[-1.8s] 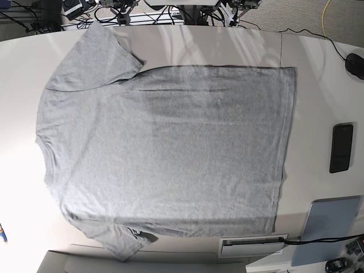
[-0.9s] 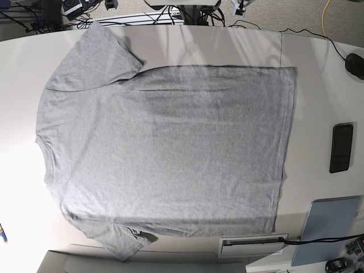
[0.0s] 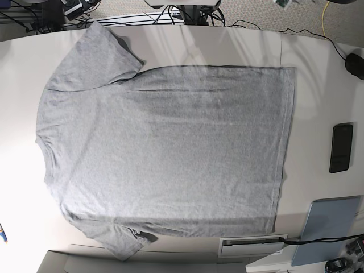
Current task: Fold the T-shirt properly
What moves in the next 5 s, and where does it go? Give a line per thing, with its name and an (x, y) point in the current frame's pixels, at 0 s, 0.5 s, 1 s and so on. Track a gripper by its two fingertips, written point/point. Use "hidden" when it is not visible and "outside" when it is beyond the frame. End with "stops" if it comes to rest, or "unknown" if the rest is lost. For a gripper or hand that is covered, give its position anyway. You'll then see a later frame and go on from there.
grey T-shirt: (160, 146) (160, 146) (160, 146) (160, 146) (160, 146) (160, 146) (160, 146) (160, 146) (159, 142) (159, 133) (161, 119)
robot's left gripper: (280, 1)/outside (293, 52)/(285, 41) (289, 70)/(280, 57) (290, 83)/(282, 69) (291, 82)/(286, 73) (286, 75)/(286, 73) (288, 76)/(287, 75) (288, 76)/(287, 75) (284, 76)/(283, 75) (286, 56)/(285, 55) (297, 37)/(296, 36)
robot's right gripper: outside (46, 18)/(41, 22) (35, 43)/(23, 52) (33, 50)/(22, 59) (35, 50)/(24, 60) (44, 49)/(37, 62) (58, 50)/(54, 63) (69, 62)/(67, 75) (69, 68)/(69, 69) (54, 53)/(54, 54) (53, 30)/(52, 31)

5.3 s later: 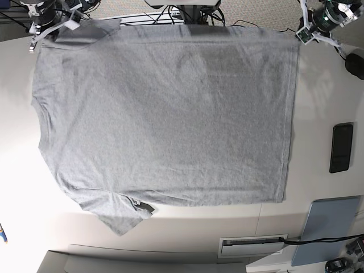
grey T-shirt: (161, 116) (160, 134) (161, 142) (162, 144) (162, 145) (162, 145) (162, 145) (162, 145) (162, 140) (161, 129) (159, 118)
robot's left gripper: (300, 41)/(299, 40) (305, 76)/(304, 75) (290, 92)/(289, 91) (293, 107)/(292, 106) (298, 111)/(296, 110) (297, 117)/(296, 116) (305, 123)/(293, 117) (278, 106)/(277, 106) (273, 85)/(272, 85) (284, 57)/(283, 57) (291, 38)/(290, 37)
robot's right gripper: (47, 37)/(46, 38) (39, 82)/(38, 83) (43, 113)/(43, 114) (52, 118)/(51, 118) (52, 126)/(51, 127) (55, 124)/(54, 125) (49, 126)/(39, 133) (53, 108)/(53, 108) (52, 88)/(52, 88) (55, 62)/(55, 62) (53, 41)/(52, 41)

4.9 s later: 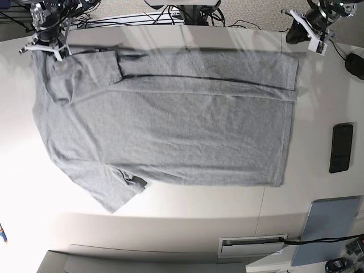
grey T-shirt: (159, 118) (159, 115) (158, 114) (161, 105) (164, 102) (166, 102) (168, 101) stops
robot's left gripper: (291, 40)/(291, 40) (283, 79)/(283, 78) (271, 70)/(271, 70) (272, 46)/(272, 45) (284, 45)/(283, 45) (286, 52)/(285, 52) (298, 71)/(279, 62) (311, 134)/(292, 131) (312, 161)/(296, 164) (307, 158)/(290, 160) (290, 158)/(289, 158)
robot's right gripper: (54, 45)/(54, 45) (50, 52)/(49, 52) (50, 50)/(50, 50) (48, 44)/(48, 44) (48, 33)/(48, 33) (52, 45)/(51, 45) (40, 88)/(40, 88) (43, 130)/(25, 133) (53, 125)/(37, 129) (59, 123)/(43, 127) (58, 125)/(42, 129)

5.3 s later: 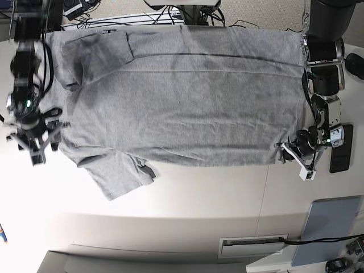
grey T-shirt: (170, 101) (171, 101) (172, 101) (174, 96) (178, 83) (179, 76) (177, 72) (177, 71) stops
robot's left gripper: (287, 157)/(286, 157) (288, 157)/(287, 157) (288, 157)/(287, 157) (296, 156)/(295, 156) (303, 124)/(302, 124) (302, 103)/(300, 103) (310, 98)/(309, 97) (308, 89)/(307, 88) (308, 87)/(307, 87) (308, 87)/(307, 87) (316, 87)/(304, 85)
robot's right gripper: (58, 144)/(42, 148) (87, 168)/(73, 171) (92, 168)/(92, 168) (79, 172)/(78, 172) (63, 130)/(63, 130) (55, 94)/(54, 94) (52, 82)/(52, 82) (51, 74)/(50, 74) (52, 67)/(51, 67) (61, 62)/(51, 66) (63, 63)/(51, 68)

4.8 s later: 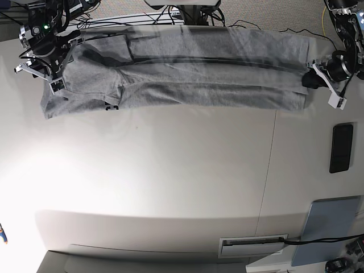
grey T-shirt: (176, 69) (176, 69) (183, 70) (187, 70) (170, 70) (159, 69) (155, 69) stops
robot's left gripper: (310, 87)/(306, 86) (312, 83)/(301, 83) (300, 79)/(298, 79) (315, 88)/(312, 88) (228, 77)/(225, 76) (187, 75)/(184, 73) (166, 79)/(150, 66) (186, 74)/(174, 58) (192, 91)/(177, 78) (187, 91)/(179, 84) (155, 116)/(155, 115)
robot's right gripper: (62, 62)/(51, 67) (63, 63)/(51, 69) (63, 64)/(51, 69) (64, 69)/(52, 74) (64, 72)/(52, 77) (64, 72)/(52, 77) (64, 72)/(52, 77) (64, 72)/(52, 77) (34, 68)/(23, 72) stops

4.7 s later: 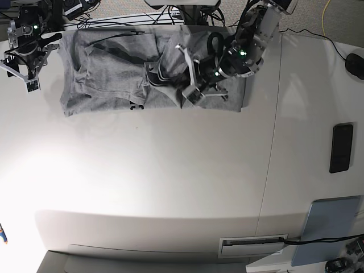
robot's left gripper: (177, 88)/(177, 88) (158, 128)/(156, 126) (153, 97)/(145, 82) (162, 66)/(157, 53) (166, 62)/(166, 61) (152, 57)/(151, 56) (142, 50)/(142, 49) (157, 74)/(145, 54) (203, 107)/(186, 91) stops
robot's right gripper: (33, 67)/(21, 70) (32, 67)/(21, 70) (33, 67)/(22, 70) (34, 66)/(22, 70) (34, 66)/(22, 69) (34, 66)/(22, 69) (34, 66)/(22, 69) (33, 65)/(21, 69) (56, 76)/(46, 77) (69, 74)/(52, 76) (71, 79)/(57, 76)

